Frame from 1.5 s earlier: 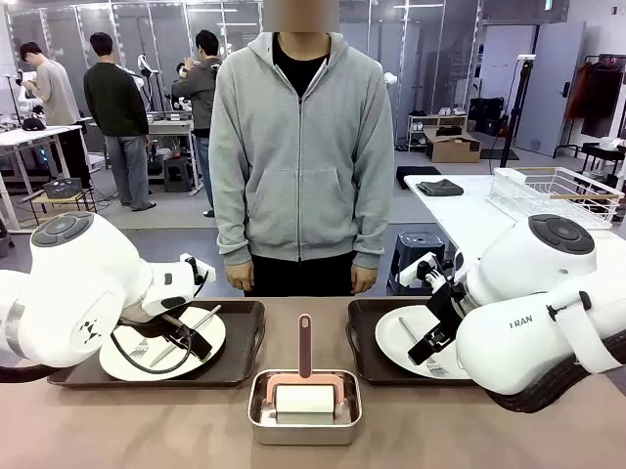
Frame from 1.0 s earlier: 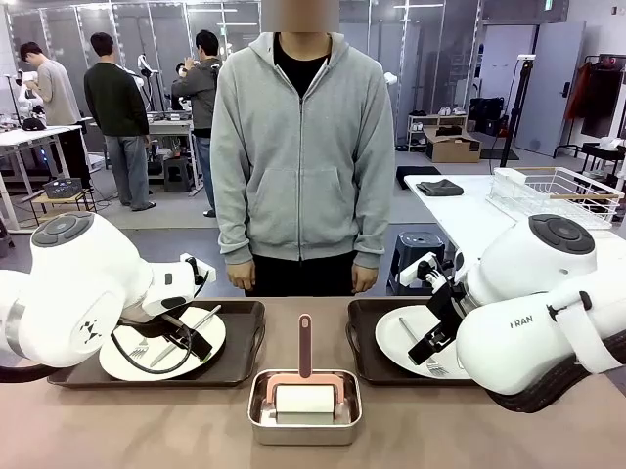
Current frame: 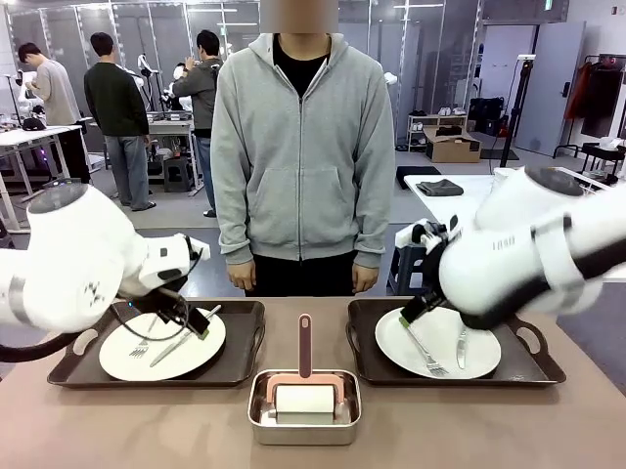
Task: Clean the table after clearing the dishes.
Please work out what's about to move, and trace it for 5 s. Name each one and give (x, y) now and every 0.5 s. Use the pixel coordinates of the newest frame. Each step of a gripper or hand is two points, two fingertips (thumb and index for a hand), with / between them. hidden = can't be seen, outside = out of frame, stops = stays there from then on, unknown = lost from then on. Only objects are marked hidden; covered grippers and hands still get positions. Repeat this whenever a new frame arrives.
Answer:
dark brown tray: (161, 344) (161, 344) (161, 344) (161, 344) (161, 344) (161, 344) (162, 342) (218, 292) (371, 237) (443, 217) (454, 212)
white plate: (162, 343) (162, 343) (162, 343) (162, 343) (162, 343) (162, 343) (163, 341) (217, 291) (369, 236) (441, 215) (451, 209)
silver fork: (148, 332) (148, 332) (148, 332) (148, 332) (148, 332) (148, 332) (149, 330) (202, 282) (350, 235) (434, 217) (445, 211)
silver table knife: (185, 336) (185, 336) (185, 336) (185, 336) (185, 336) (185, 336) (185, 335) (230, 291) (374, 234) (440, 212) (451, 206)
hand on the left: (254, 283)/(249, 289) (254, 284)/(249, 290) (254, 285)/(249, 291) (244, 286)/(236, 293) (192, 288)/(170, 299) (140, 290)/(103, 306) (122, 307)/(106, 309) (169, 263)/(155, 268) (300, 234)/(295, 242) (419, 229)/(410, 234) (447, 222)/(440, 228)
hand on the right: (353, 286)/(356, 292) (353, 286)/(356, 292) (353, 286)/(356, 293) (346, 287)/(350, 294) (313, 288)/(319, 298) (280, 290)/(288, 302) (259, 313)/(268, 319) (291, 270)/(298, 278) (385, 214)/(393, 219) (397, 198)/(408, 197) outside
robot's left gripper: (202, 339)/(171, 321) (203, 274)/(182, 276) (121, 227)/(125, 256) (23, 230)/(32, 263) outside outside outside outside outside (120, 217)/(111, 225) (199, 268)/(195, 257)
robot's right gripper: (438, 306)/(407, 325) (427, 275)/(402, 273) (469, 263)/(467, 231) (584, 277)/(589, 239) outside outside stops

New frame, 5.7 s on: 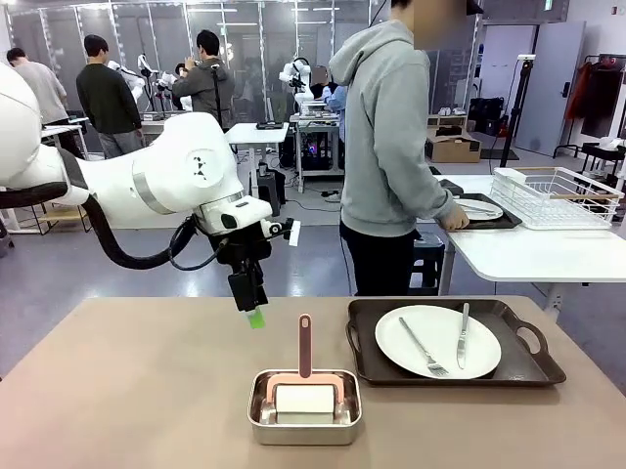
pink lint roller: (305, 377) (305, 377) (305, 377) (305, 377) (305, 377) (305, 377) (305, 377) (305, 377) (305, 377) (305, 376) (288, 333)
silver fork: (462, 209) (462, 209) (462, 209) (467, 187) (469, 160) (472, 159) (492, 164) (515, 167) hidden hidden hidden
silver table knife: (468, 206) (468, 206) (468, 206) (468, 206) (468, 206) (468, 206) (468, 206) (468, 206) (468, 206) (476, 193) (472, 177)
dark gray cloth: (440, 188) (440, 188) (440, 188) (455, 167) (471, 158) (476, 165) hidden hidden hidden hidden hidden
hand on the left: (468, 221)/(461, 228) (468, 215)/(467, 218) (468, 210)/(473, 208) (474, 191)/(479, 192) (479, 164)/(482, 167) (475, 158)/(475, 165) (493, 162)/(496, 164) (518, 166)/(524, 162) (482, 196)/(490, 195) (475, 194)/(481, 192) (472, 174)/(476, 176)
robot's left gripper: (258, 325)/(264, 303) (255, 323)/(260, 301) (254, 327)/(261, 305) (269, 334)/(277, 317) (292, 348)/(297, 335) (299, 348)/(305, 337) (306, 347)/(309, 337) (305, 352)/(308, 343) (306, 354)/(307, 350) (306, 353)/(307, 352) (301, 318)/(300, 316)

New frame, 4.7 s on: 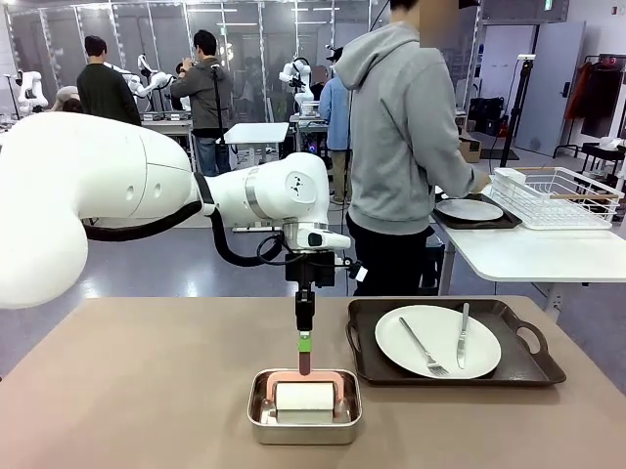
pink lint roller: (305, 375) (277, 305) (233, 307) (217, 318) (215, 325) (211, 334) (212, 338) (198, 340) (141, 340) (103, 339) (69, 339)
white plate: (469, 209) (469, 209) (469, 209) (469, 209) (465, 200) (459, 186) (473, 181) (470, 172) (557, 132) (579, 164) (581, 178)
silver table knife: (480, 185) (467, 172) (489, 156) (510, 162) (519, 173) (524, 177) stops
dark gray cloth: hidden (469, 173) hidden hidden hidden (473, 172) (470, 179) (469, 172) (443, 178) hidden hidden
hand on the left: (484, 183)/(490, 181) (465, 168)/(466, 173) (491, 155)/(494, 155) (511, 165)/(517, 161) (499, 176)/(505, 174) (474, 177)/(478, 180) (478, 178)/(478, 185) (487, 167)/(490, 172) (555, 138)/(559, 143) (581, 158)/(584, 165) (595, 167)/(601, 176)
robot's left gripper: (306, 351)/(306, 349) (285, 279)/(281, 277) (212, 277)/(204, 278) (210, 299)/(201, 302) (207, 300)/(198, 303) (196, 318)/(187, 322) (201, 318)/(193, 323) (187, 322)/(179, 327) (129, 322)/(122, 325) (86, 320)/(78, 323) (61, 318)/(51, 320)

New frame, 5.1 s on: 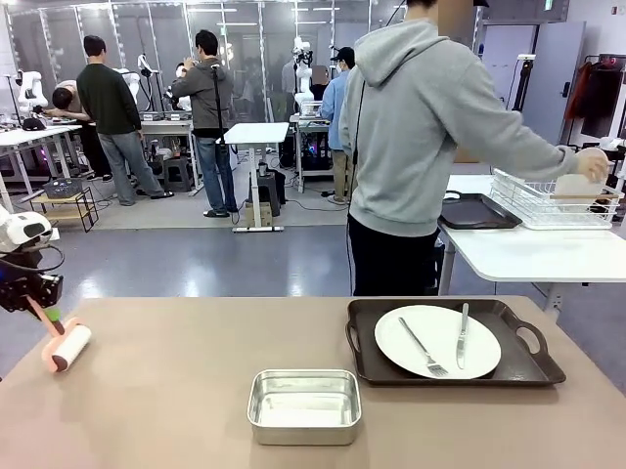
pink lint roller: (62, 339) (29, 332) (28, 323) (26, 314) (50, 306) (176, 300) (257, 333) (292, 347) (301, 357) (297, 369) (298, 374)
hand on the left: (598, 168)/(604, 177) (525, 217)/(527, 224) (488, 229)/(486, 236) (451, 241)/(445, 248) (419, 251)/(410, 258) (406, 253)/(397, 259) (286, 255)/(280, 261) (249, 266)/(245, 272) (258, 277)/(253, 284) (265, 286)/(260, 292) (255, 290)/(249, 296)
hand on the right: outside outside outside outside outside (407, 228)/(410, 234) (372, 252)/(375, 259) (357, 266)/(358, 273) (362, 278)/(362, 285) (375, 291)/(378, 297) (360, 294)/(364, 301)
robot's left gripper: (55, 318)/(45, 319) (26, 315)/(15, 315) (14, 282)/(2, 282) (15, 288)/(3, 288) (35, 282)/(24, 281) (176, 271)/(171, 265) (248, 319)/(249, 308) (292, 339)/(294, 329) (301, 340)/(303, 330) (298, 354)/(299, 345) (299, 358)/(300, 350)

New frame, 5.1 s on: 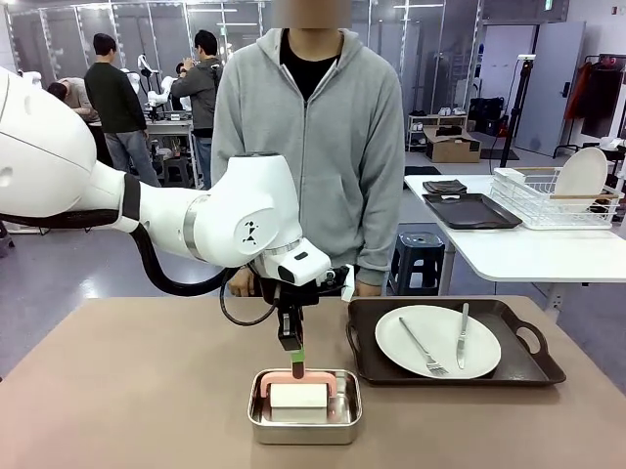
hand on the left: (252, 290)/(246, 296) (235, 294)/(229, 300) (234, 293)/(229, 300) (242, 292)/(236, 299) (245, 291)/(239, 298) stops
robot's left gripper: (299, 358)/(300, 350) (299, 358)/(301, 348) (297, 355)/(299, 335) (298, 350)/(302, 321) (296, 341)/(301, 312) (296, 343)/(301, 315) (296, 343)/(301, 315) (283, 308)/(284, 286) (206, 252)/(195, 258) (41, 227)/(38, 258) outside

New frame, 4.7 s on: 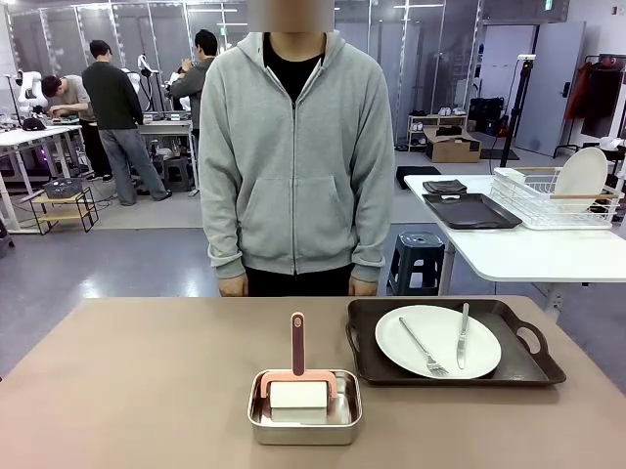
dark brown tray: (449, 343) (449, 343) (449, 343) (449, 343) (449, 343) (441, 337) (408, 310) (402, 261) (432, 224) (464, 201) (470, 207)
white plate: (438, 342) (438, 342) (438, 342) (438, 342) (438, 342) (432, 336) (404, 309) (401, 258) (432, 222) (463, 200) (469, 207)
silver fork: (424, 349) (424, 349) (424, 349) (424, 349) (424, 349) (419, 343) (398, 316) (396, 264) (427, 227) (460, 203) (467, 210)
silver table knife: (463, 337) (463, 337) (463, 337) (463, 337) (463, 337) (455, 331) (422, 302) (409, 253) (436, 218) (466, 197) (474, 202)
hand on the left: (247, 292)/(242, 298) (247, 292)/(242, 298) (247, 292)/(243, 298) (264, 291)/(258, 298) (308, 293)/(304, 303) (339, 304)/(333, 313) (323, 300)/(317, 307) (339, 263)/(331, 270) (401, 233)/(392, 240) (459, 213)/(450, 220) (461, 220)/(454, 227)
hand on the right: (350, 292)/(354, 298) (350, 292)/(354, 298) (350, 292)/(354, 298) (375, 289)/(381, 295) (455, 298)/(469, 305) (485, 301)/(500, 302) (430, 275)/(444, 272) (398, 232)/(407, 230) outside outside outside
robot's right gripper: outside outside outside outside outside outside outside outside outside outside (570, 241)/(564, 234)

